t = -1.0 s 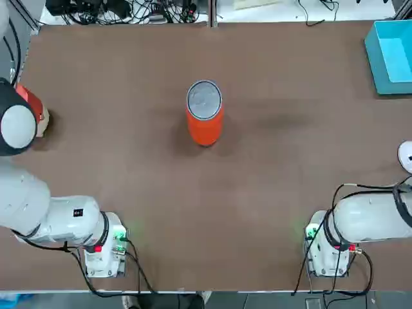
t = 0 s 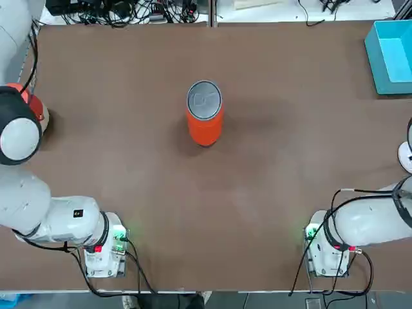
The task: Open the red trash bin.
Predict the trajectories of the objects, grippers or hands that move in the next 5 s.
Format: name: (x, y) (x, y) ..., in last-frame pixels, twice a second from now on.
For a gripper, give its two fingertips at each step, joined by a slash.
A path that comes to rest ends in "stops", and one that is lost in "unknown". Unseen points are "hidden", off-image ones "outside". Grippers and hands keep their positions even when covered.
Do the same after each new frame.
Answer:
grey lid of red trash bin: (204, 100) (204, 100) (204, 100) (204, 100) (204, 100) (204, 100) (204, 101) (204, 101) (201, 95) (197, 93) (197, 93)
left gripper: outside outside outside (177, 87)/(181, 87) (180, 89)/(184, 89) (182, 91)/(185, 91) (182, 92)/(186, 92) (182, 92)/(186, 92) (183, 92)/(187, 92) (179, 83)/(183, 83) (154, 51)/(157, 51)
right gripper: (325, 9)/(333, 13) (289, 39)/(295, 42) (252, 70)/(256, 71) (216, 100)/(218, 100) (213, 100)/(216, 100) (212, 101)/(214, 101) (212, 102)/(214, 102) (212, 102)/(214, 102) (218, 87)/(221, 87) (252, 51)/(256, 51) (321, 16)/(331, 17)

